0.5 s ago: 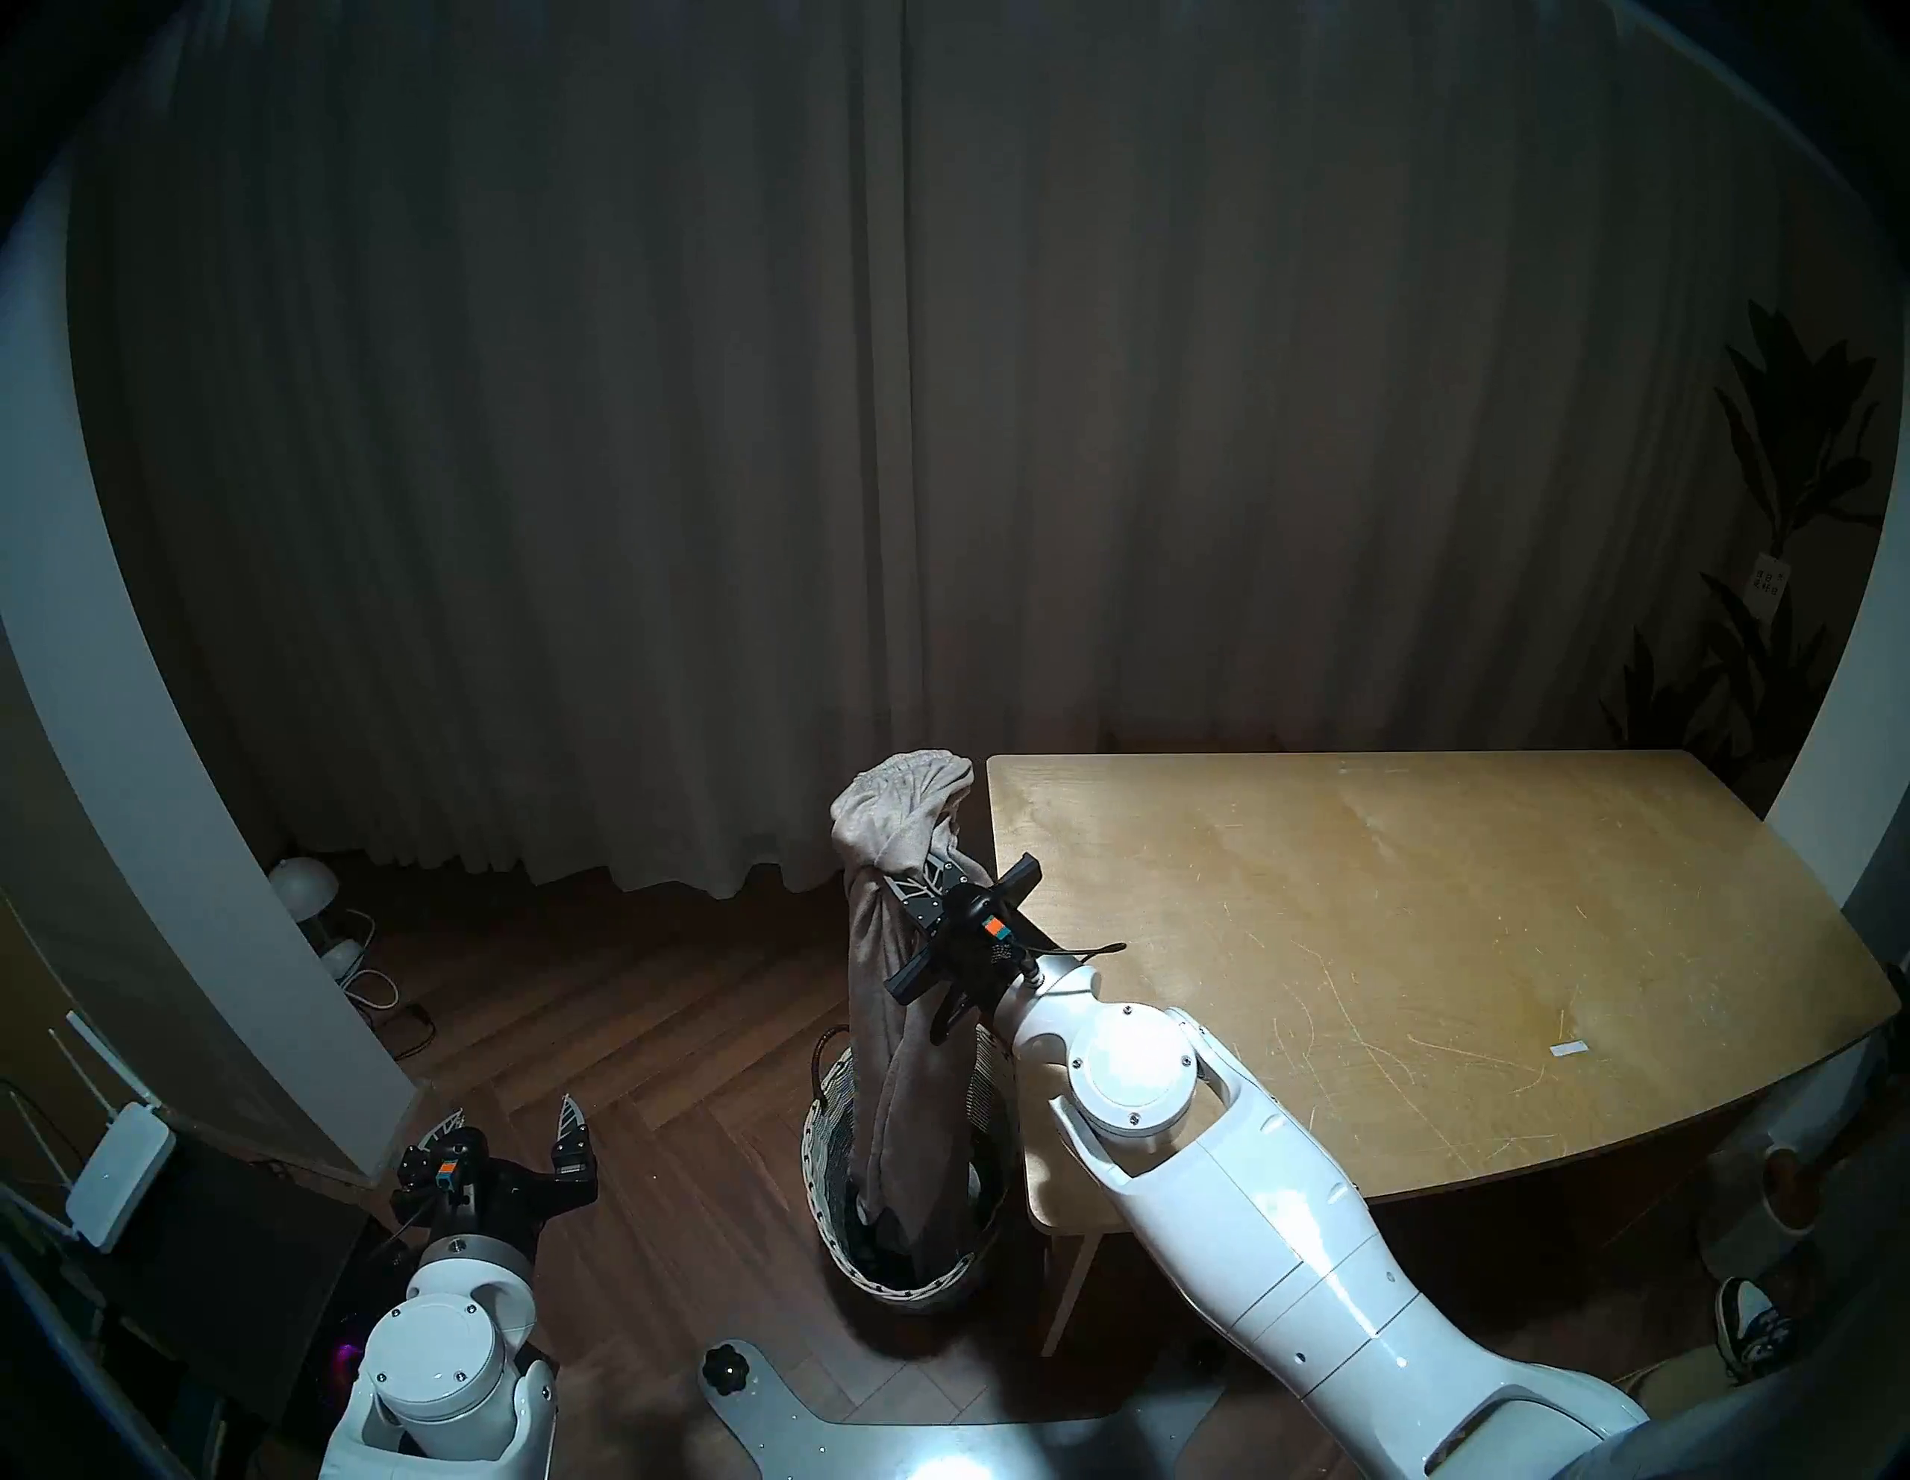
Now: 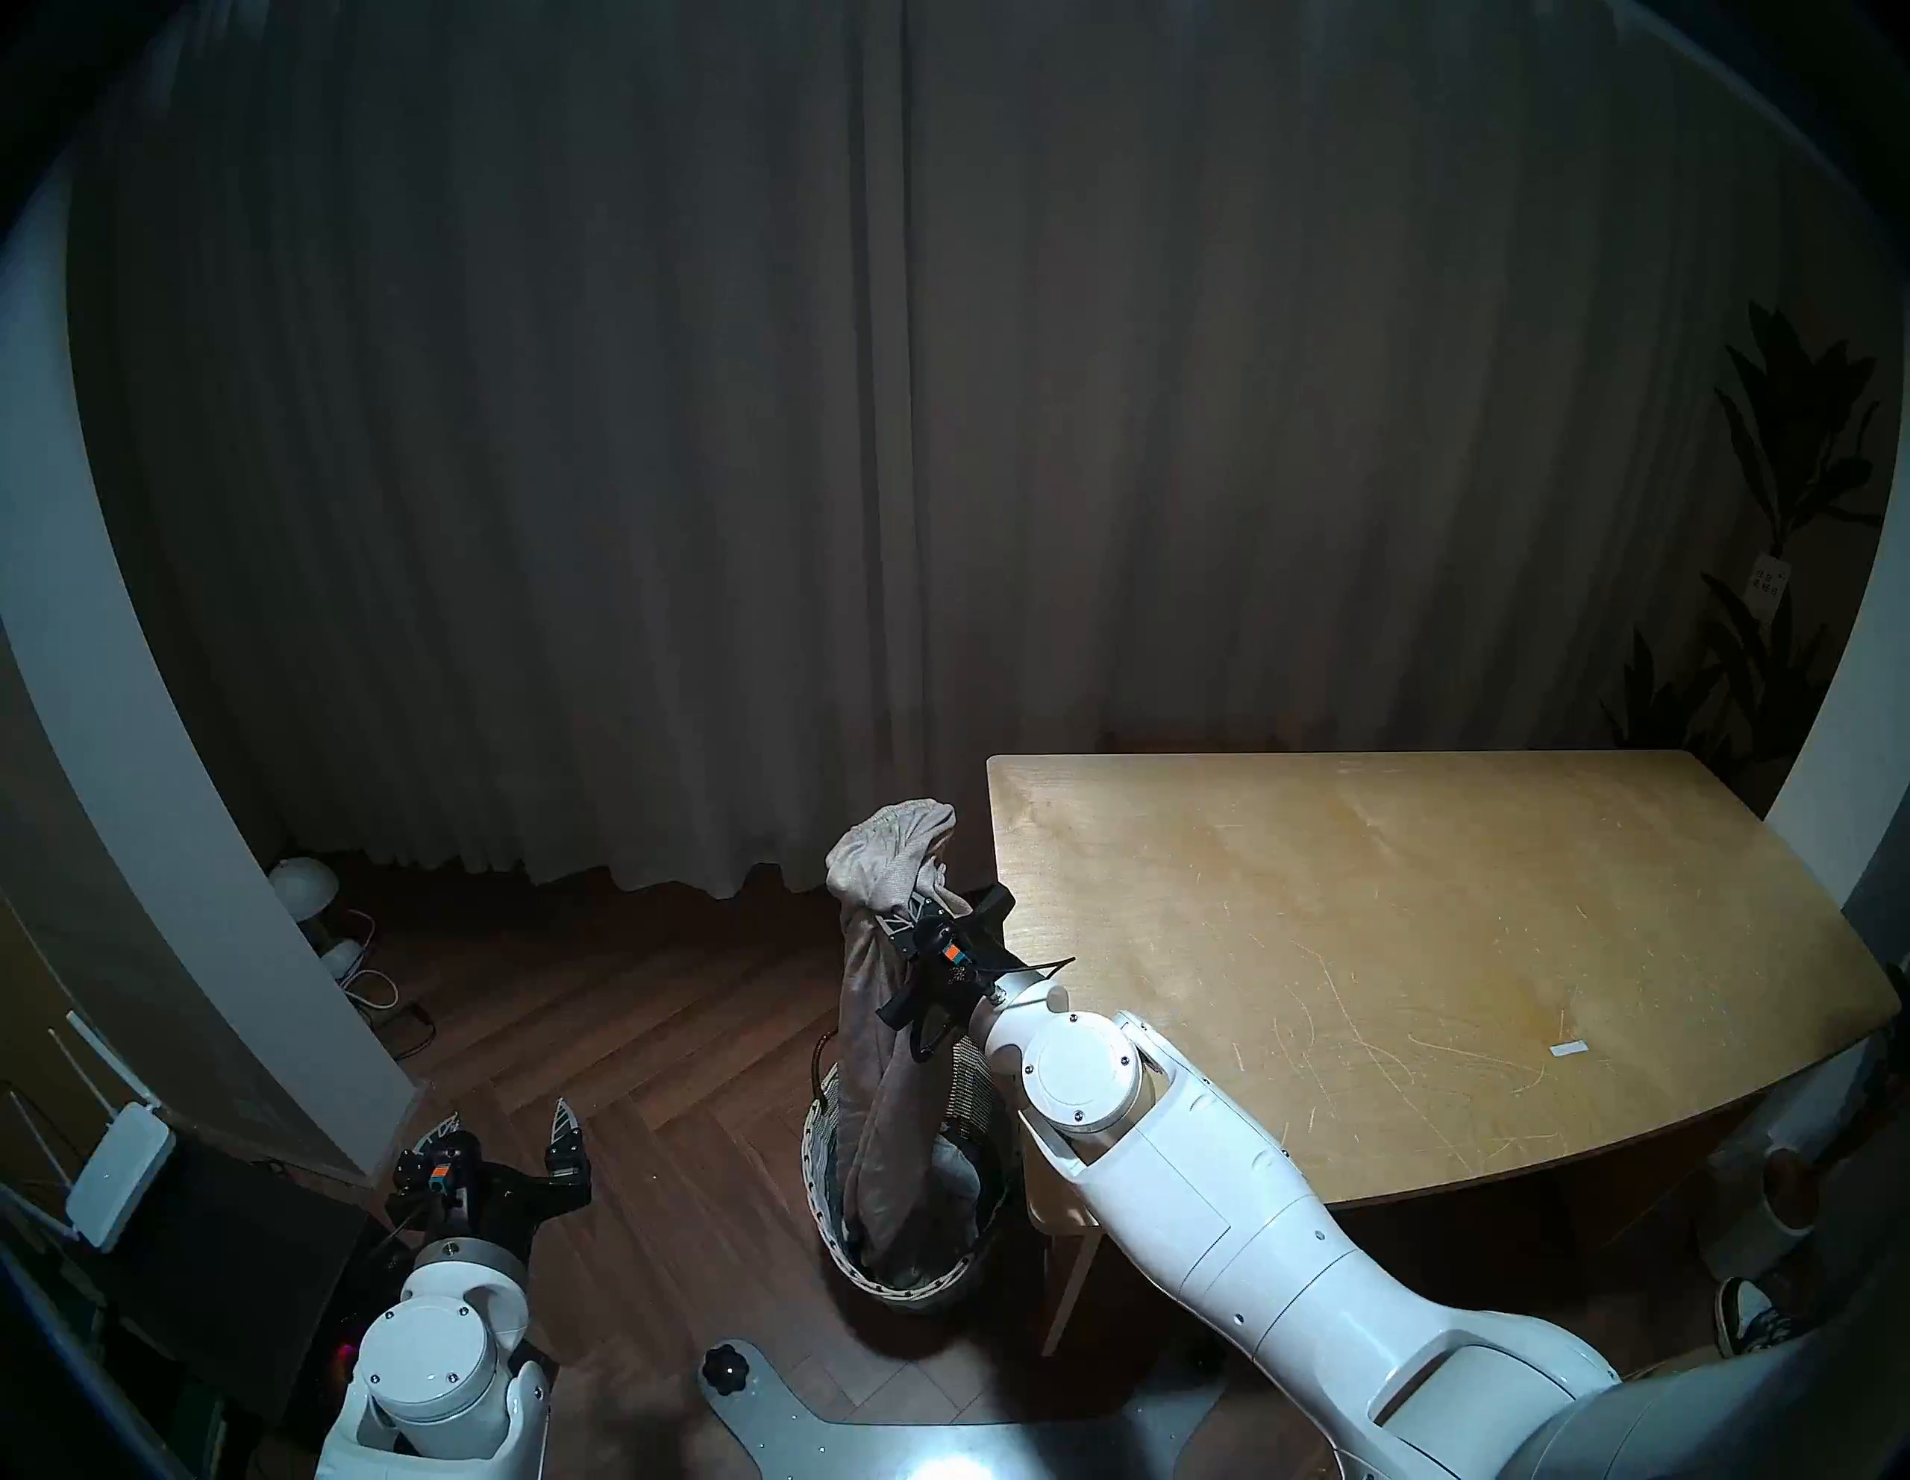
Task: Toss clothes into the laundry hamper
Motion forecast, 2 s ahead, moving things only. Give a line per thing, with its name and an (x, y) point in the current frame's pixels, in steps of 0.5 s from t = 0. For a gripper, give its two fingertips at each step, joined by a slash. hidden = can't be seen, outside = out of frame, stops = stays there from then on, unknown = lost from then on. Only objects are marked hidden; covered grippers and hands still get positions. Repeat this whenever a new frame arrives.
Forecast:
beige garment: (892, 1029) (892, 1020) (922, 1131) (922, 1197) (922, 1197)
robot's left gripper: (462, 1120)/(557, 1107) (455, 1108)/(550, 1096) (451, 1093)/(545, 1082) (447, 1085)/(541, 1074) (496, 999)/(593, 990)
robot's right gripper: (879, 894)/(875, 898) (879, 880)/(875, 885) (923, 864)/(891, 900) (950, 798)/(897, 845) (1157, 586)/(1070, 609)

